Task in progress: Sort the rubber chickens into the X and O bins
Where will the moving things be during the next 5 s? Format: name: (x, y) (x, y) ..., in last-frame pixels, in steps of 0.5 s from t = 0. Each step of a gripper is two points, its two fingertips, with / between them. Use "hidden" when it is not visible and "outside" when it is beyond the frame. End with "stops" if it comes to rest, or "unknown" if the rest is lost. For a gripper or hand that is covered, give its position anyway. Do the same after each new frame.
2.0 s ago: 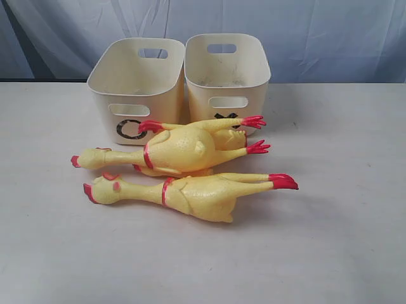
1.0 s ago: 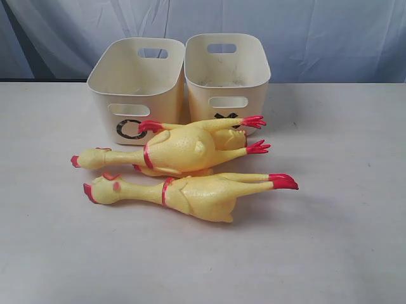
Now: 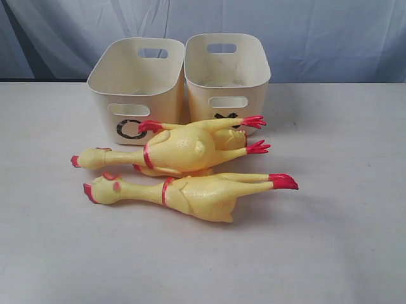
robot's left gripper: outside outside outside outside outside outside outside outside outside (65, 112)/(65, 114) (104, 129)/(110, 151)

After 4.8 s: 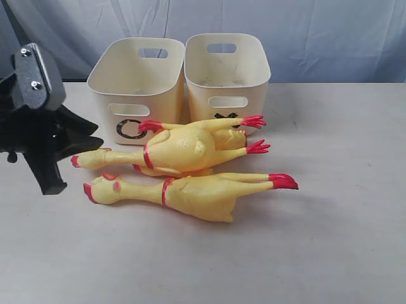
yellow rubber chicken: (175, 148) (175, 148) (175, 148) (175, 148) (175, 148) (175, 148) (179, 144) (183, 139) (182, 110) (166, 60) (129, 41)
robot's left gripper: (96, 129)/(101, 143) (103, 135)/(109, 161) (110, 139)/(112, 168) (118, 137)/(117, 165) (127, 144)/(125, 171) (126, 149)/(124, 173) (125, 156)/(125, 167) (128, 147)/(127, 157) (129, 130)/(130, 139) (122, 101)/(127, 109) (86, 99)/(93, 105)

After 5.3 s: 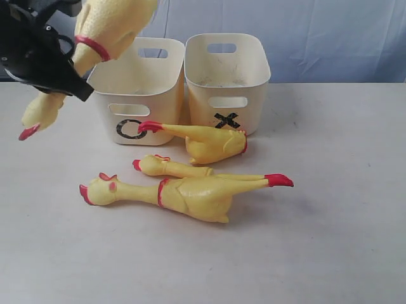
yellow rubber chicken: (100, 38) (99, 50) (100, 59) (104, 64) (111, 72) (118, 80) (119, 82) stops
robot's left gripper: (67, 84)/(75, 90) (64, 94)/(72, 99) (63, 90)/(70, 95) (68, 91)/(74, 97) (76, 80)/(88, 89) (92, 70)/(106, 77) (92, 54)/(121, 69) (121, 44)/(139, 53) (161, 64)/(162, 65) (171, 102)/(171, 103) (146, 136)/(146, 136)

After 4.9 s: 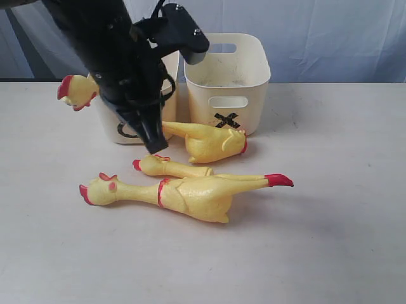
yellow rubber chicken: (186, 194) (186, 194) (186, 194) (186, 194) (186, 194) (185, 194) (185, 194) (185, 194) (185, 194) (185, 187) (187, 167)
robot's left gripper: (155, 126)/(155, 126) (117, 195)/(117, 195) (137, 180)/(129, 206) (137, 172)/(132, 198) (138, 179)/(133, 204) (133, 171)/(130, 195) (136, 176)/(130, 198) (137, 177)/(131, 199) (138, 181)/(133, 198) (135, 185)/(132, 196) (129, 181)/(130, 192)

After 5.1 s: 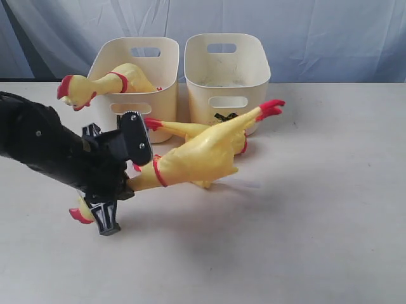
yellow rubber chicken: (187, 161) (169, 95) (145, 60) (124, 46) (130, 49) (128, 50) (135, 54) (145, 70) (148, 76) stops
robot's left gripper: (129, 185)/(132, 196) (143, 151)/(151, 156) (104, 90)/(114, 91) (109, 83)/(118, 83) (119, 85)/(128, 85) (116, 85)/(125, 85) (119, 83)/(131, 83) (120, 77)/(136, 76) (118, 54)/(142, 52) (112, 39)/(140, 41) (103, 10)/(103, 10)

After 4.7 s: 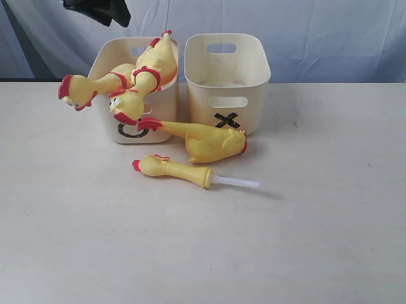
robot's left gripper: (111, 21)/(129, 22) (88, 26)/(88, 26) (21, 37)/(21, 37) outside outside outside stops
robot's right gripper: outside outside outside outside (316, 108)/(316, 108) (247, 127)/(247, 127) (220, 167)/(241, 145) (196, 184)/(218, 163) (196, 187)/(217, 166) (194, 192)/(214, 172) (195, 189)/(211, 174)

